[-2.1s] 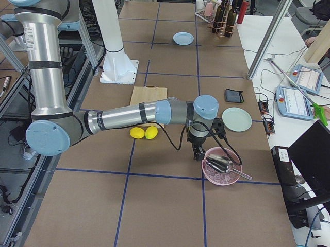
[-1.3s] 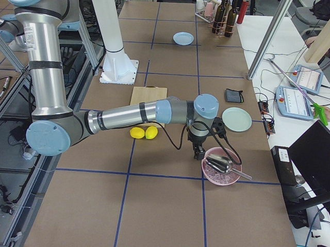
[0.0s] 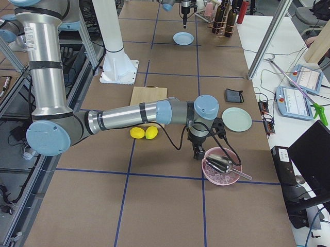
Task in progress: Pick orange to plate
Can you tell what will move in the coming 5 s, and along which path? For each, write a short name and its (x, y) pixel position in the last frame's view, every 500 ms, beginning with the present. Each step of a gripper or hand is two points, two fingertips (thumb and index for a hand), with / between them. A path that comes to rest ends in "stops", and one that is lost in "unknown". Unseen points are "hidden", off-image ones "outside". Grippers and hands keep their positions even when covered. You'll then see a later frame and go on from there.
light blue plate: (184, 39) (184, 39) (184, 39) (183, 40) (183, 43) (184, 49) (178, 63) (175, 72) stops
robot's left gripper: (184, 25)/(183, 29) (183, 30)/(183, 34) (183, 32)/(182, 35) (182, 34)/(181, 37) (181, 37)/(181, 37) (182, 44)/(182, 44) (175, 62)/(175, 62) (173, 66)/(173, 67) (176, 59)/(177, 61) (177, 52)/(178, 54) (177, 52)/(178, 54)
robot's right gripper: (190, 140)/(196, 157) (190, 140)/(196, 157) (190, 140)/(196, 157) (189, 140)/(195, 157) (190, 139)/(196, 156) (190, 138)/(196, 155) (190, 138)/(196, 155) (190, 137)/(196, 153) (194, 129)/(198, 145) (195, 119)/(196, 133) (190, 110)/(190, 122)

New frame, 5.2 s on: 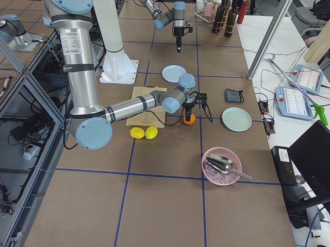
orange: (189, 119) (189, 119) (189, 119) (189, 118) (188, 104) (186, 89) (184, 75) (175, 70) (176, 71) stops
robot's left gripper: (177, 52)/(178, 54) (177, 52)/(178, 54) (178, 51)/(179, 52) (178, 42)/(178, 44) (182, 28)/(181, 31) (186, 9)/(183, 13) (186, 4)/(182, 9) stops
robot's right gripper: (189, 108)/(189, 120) (189, 110)/(188, 121) (189, 113)/(189, 124) (189, 114)/(189, 125) (189, 113)/(189, 123) (192, 92)/(191, 102) (184, 70)/(182, 79) (175, 67)/(173, 75) (175, 69)/(173, 77) stops

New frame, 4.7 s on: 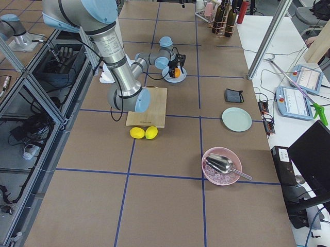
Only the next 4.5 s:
human hand: outside outside (321, 105)/(317, 101) (322, 107)/(318, 103) (323, 110)/(319, 104) stops
robot's left gripper: (186, 4)/(182, 8) (186, 4)/(182, 9) (186, 4)/(182, 9) (186, 2)/(182, 6) outside outside outside outside outside outside
robot's right gripper: (177, 70)/(174, 78) (177, 67)/(174, 76) (172, 61)/(170, 70) (177, 67)/(174, 77) (182, 96)/(184, 108) (182, 136)/(187, 152) (177, 143)/(182, 160) (178, 146)/(184, 163) stops

